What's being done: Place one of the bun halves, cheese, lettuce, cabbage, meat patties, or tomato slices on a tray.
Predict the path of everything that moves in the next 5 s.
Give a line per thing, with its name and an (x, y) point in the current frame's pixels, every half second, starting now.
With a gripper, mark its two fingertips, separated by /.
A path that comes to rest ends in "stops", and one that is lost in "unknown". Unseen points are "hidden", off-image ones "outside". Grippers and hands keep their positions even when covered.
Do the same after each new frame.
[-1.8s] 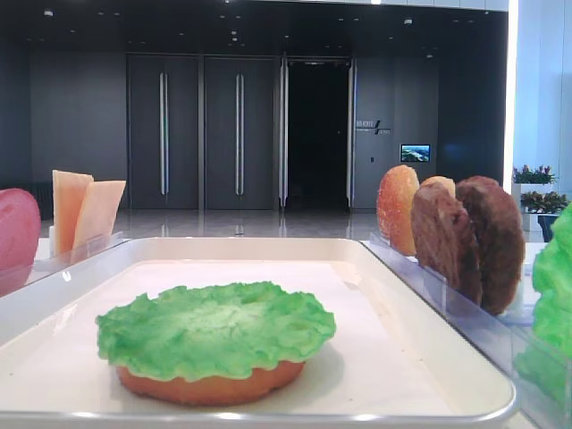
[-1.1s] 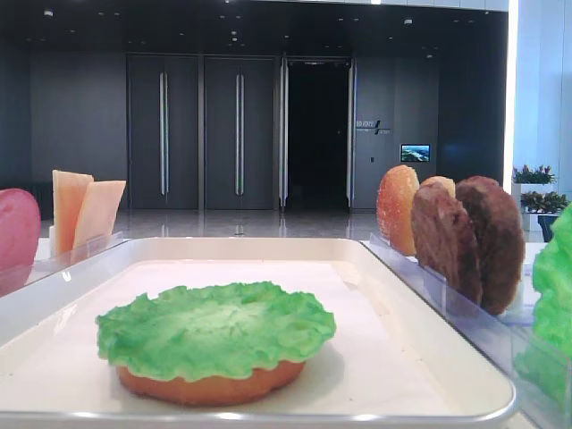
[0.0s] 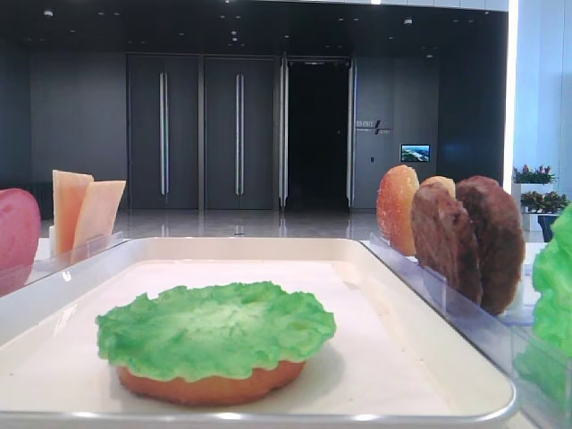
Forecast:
red tomato slice: (6, 245) (6, 245) (6, 245) (6, 245) (6, 245) (6, 245) (6, 245) (5, 243) (0, 224) (27, 130) (84, 130)
black robot gripper: outside outside outside outside outside (66, 167)/(0, 160) (51, 213)/(0, 206) (20, 234)/(0, 230) (0, 215)/(0, 211) (28, 98)/(11, 97) (81, 95)/(52, 99)

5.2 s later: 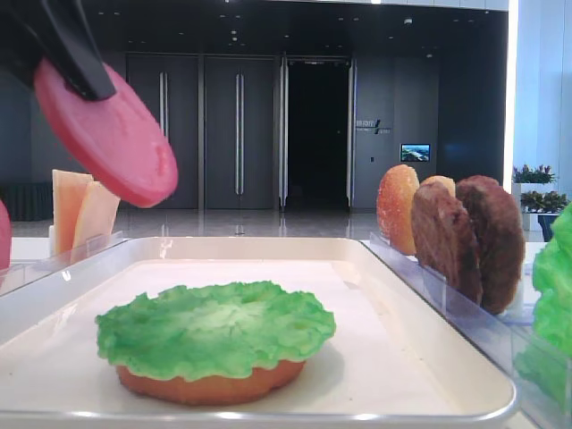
red tomato slice: (106, 131) (199, 216) (252, 257) (268, 251) (267, 252) (253, 269) (242, 290) (231, 310) (229, 314) stops
green lettuce leaf: (215, 330) (215, 330) (224, 332) (233, 332) stops
brown bun half: (210, 369) (210, 369) (220, 370) (228, 372) stops
black robot gripper: (103, 94)/(69, 100) (190, 183)/(161, 194) (239, 228)/(212, 241) (255, 221)/(225, 234) (254, 222)/(225, 236) (230, 219)/(197, 235) (162, 148)/(109, 172) (94, 77)/(22, 109) outside outside outside

